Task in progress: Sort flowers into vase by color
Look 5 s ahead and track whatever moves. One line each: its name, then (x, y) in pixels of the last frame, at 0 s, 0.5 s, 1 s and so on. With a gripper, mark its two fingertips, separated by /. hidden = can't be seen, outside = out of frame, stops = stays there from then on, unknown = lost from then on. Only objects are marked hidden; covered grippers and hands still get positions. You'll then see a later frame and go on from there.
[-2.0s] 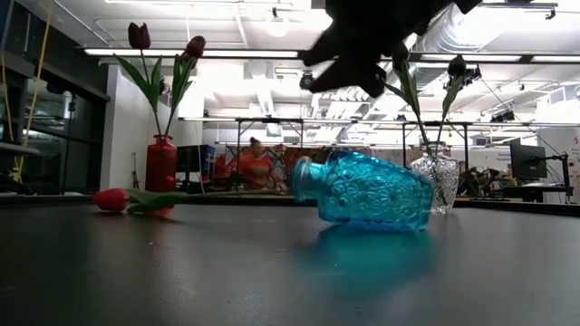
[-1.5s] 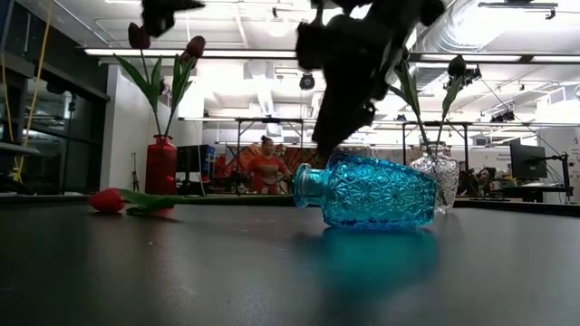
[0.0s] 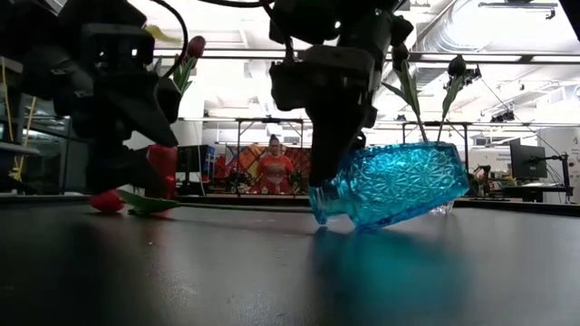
blue glass vase: (391, 185) (390, 189) (389, 191) (385, 192) (392, 193) (400, 193) (391, 150) (316, 125) (309, 154) (317, 168) (317, 168)
left gripper: (177, 145)/(163, 187) (184, 105)/(178, 154) (188, 91)/(186, 142) (189, 96)/(187, 146) (190, 97)/(187, 146) (191, 97)/(188, 146) (193, 39)/(198, 87) (188, 0)/(199, 12) (195, 0)/(209, 7) (200, 0)/(216, 13) (201, 0)/(217, 14)
right gripper: (316, 187)/(328, 184) (314, 179)/(327, 182) (318, 179)/(328, 181) (312, 177)/(335, 180) (318, 182)/(345, 183) (327, 197)/(351, 195) (330, 152)/(350, 148) (296, 98)/(317, 98) (291, 125)/(314, 123) (288, 139)/(320, 137) (284, 129)/(319, 127)

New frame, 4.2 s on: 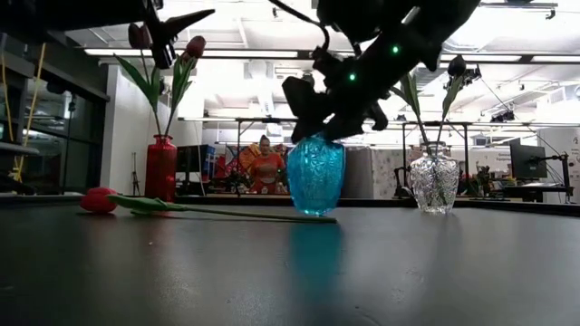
red tulip: (208, 206) (208, 206) (208, 206) (208, 206) (208, 206) (208, 206) (208, 206) (205, 202) (220, 128) (284, 24) (326, 35)
left gripper: (199, 0)/(215, 11) (201, 0)/(216, 14) (203, 10)/(212, 35) (191, 70)/(196, 96) (176, 69)/(188, 86) (176, 0)/(186, 15) (173, 0)/(180, 3) (173, 0)/(180, 1) (170, 0)/(178, 0) outside outside
right gripper: (294, 141)/(317, 139) (284, 138)/(322, 136) (287, 91)/(315, 99) (297, 21)/(308, 40) (258, 16)/(267, 39) (176, 114)/(200, 127) (161, 189)/(184, 189) (171, 206)/(186, 204) (193, 128)/(202, 129) (267, 11)/(273, 17) (321, 13)/(326, 18)

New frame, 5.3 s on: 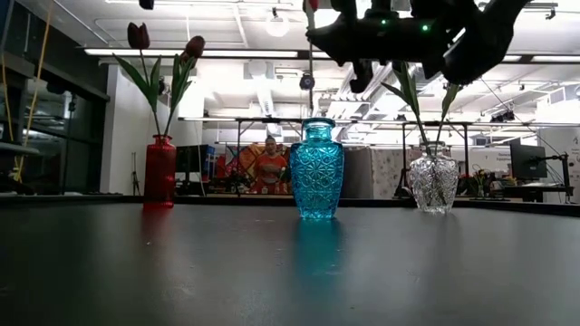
red tulip: (312, 58) (311, 74) (303, 89) (299, 92) (305, 107) stops
red tulip: hidden hidden hidden hidden hidden hidden hidden hidden (355, 14) (343, 19) (323, 27)
right gripper: (305, 34)/(310, 39) (300, 53)/(304, 55) (296, 49)/(302, 60) (332, 32)/(343, 56) outside outside outside outside (346, 34)/(352, 38) outside outside

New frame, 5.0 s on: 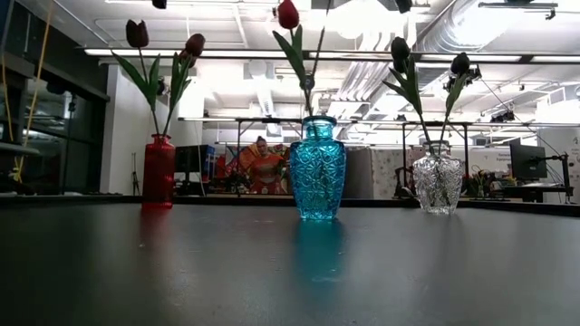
red tulip: (323, 27) (334, 43) (331, 76) (339, 96) stops
left gripper: outside outside outside outside (149, 11)/(151, 17) (147, 25)/(149, 32) stops
right gripper: outside (331, 16)/(335, 23) (326, 29)/(334, 53) (388, 1)/(395, 11) (447, 14)/(451, 20) (457, 61)/(462, 65) (456, 86)/(459, 90) (462, 120)/(465, 125) (469, 144)/(472, 149) stops

